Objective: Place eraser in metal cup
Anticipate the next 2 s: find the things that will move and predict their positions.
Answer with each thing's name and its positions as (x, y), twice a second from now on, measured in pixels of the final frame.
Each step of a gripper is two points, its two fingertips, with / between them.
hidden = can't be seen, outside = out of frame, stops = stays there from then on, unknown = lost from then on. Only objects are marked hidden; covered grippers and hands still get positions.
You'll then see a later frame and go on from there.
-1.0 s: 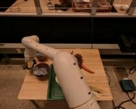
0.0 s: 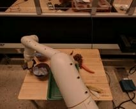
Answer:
robot's right gripper: (28, 66)/(29, 68) (25, 64)/(31, 71) (26, 63)/(32, 72) (26, 62)/(32, 71) (29, 61)/(33, 70)

